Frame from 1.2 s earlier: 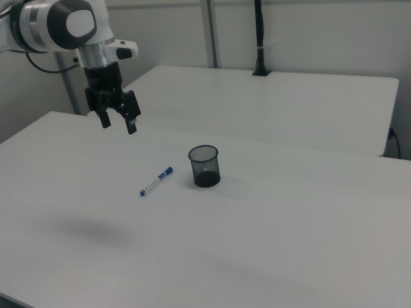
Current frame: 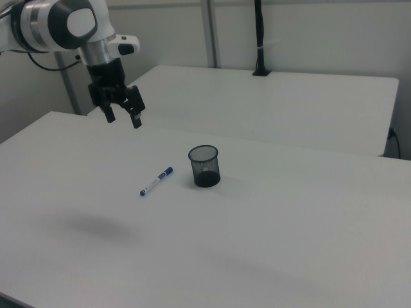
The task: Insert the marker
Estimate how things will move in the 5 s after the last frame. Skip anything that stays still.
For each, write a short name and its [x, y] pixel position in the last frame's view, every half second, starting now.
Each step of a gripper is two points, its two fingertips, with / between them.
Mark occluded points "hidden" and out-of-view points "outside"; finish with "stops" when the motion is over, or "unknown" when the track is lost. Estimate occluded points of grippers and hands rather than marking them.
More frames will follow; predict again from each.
blue and white marker: [157, 182] [157, 182] [157, 182] [157, 182] [157, 182] [157, 182] [159, 164] [162, 144] [166, 125] [184, 123] [202, 121]
gripper: [138, 127]/[114, 122] [157, 131]/[134, 126] [173, 150]/[151, 144] [175, 161]/[155, 155] [176, 167]/[163, 163] [175, 174]/[164, 171] [171, 175]/[167, 174] [172, 164]/[168, 163] [178, 115]/[175, 114] [214, 110]/[209, 108] [216, 119]/[212, 118]

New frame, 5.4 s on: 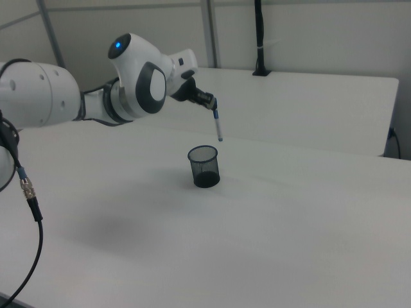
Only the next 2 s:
blue and white marker: [217, 120] [209, 134] [202, 148] [195, 161] [200, 163]
gripper: [215, 109]/[211, 108] [206, 109]/[202, 108] [199, 128]/[189, 125] [170, 128]/[151, 126] [125, 124]/[102, 121]

